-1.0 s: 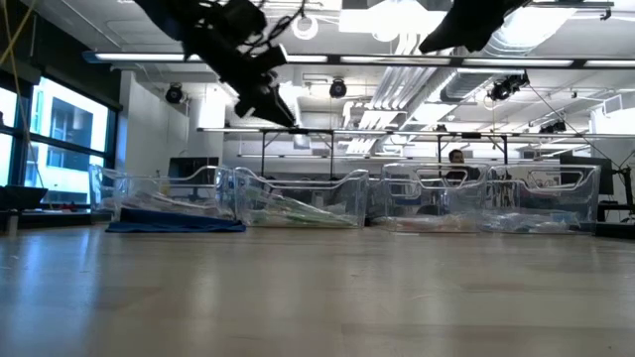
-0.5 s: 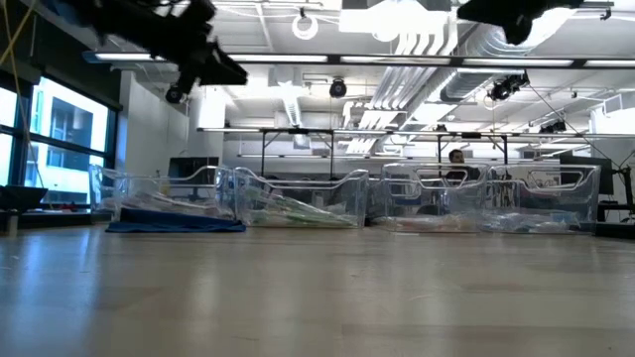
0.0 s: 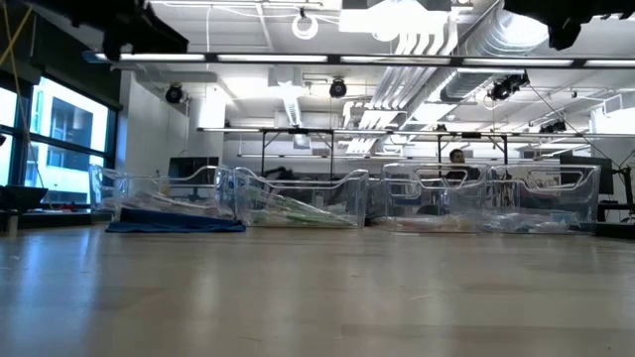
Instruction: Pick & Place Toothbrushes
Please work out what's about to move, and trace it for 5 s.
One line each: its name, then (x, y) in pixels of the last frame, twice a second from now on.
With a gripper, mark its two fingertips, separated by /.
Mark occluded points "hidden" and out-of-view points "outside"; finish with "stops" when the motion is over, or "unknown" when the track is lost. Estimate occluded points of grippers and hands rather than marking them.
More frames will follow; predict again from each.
robot's left gripper: (190, 45)/(189, 51) (153, 39)/(152, 45) (130, 41)/(129, 46) (162, 74)/(165, 78) (168, 104)/(169, 110) (167, 120)/(165, 125) (167, 120)/(165, 126) (165, 127)/(162, 133) (156, 146)/(152, 152) stops
robot's right gripper: (502, 6)/(502, 6) (516, 6)/(516, 6) (526, 5)/(526, 5) (519, 11)/(519, 11) (498, 49)/(498, 49) (498, 49)/(498, 49) (497, 54)/(497, 54) (491, 82)/(491, 82) (501, 92)/(501, 92) stops

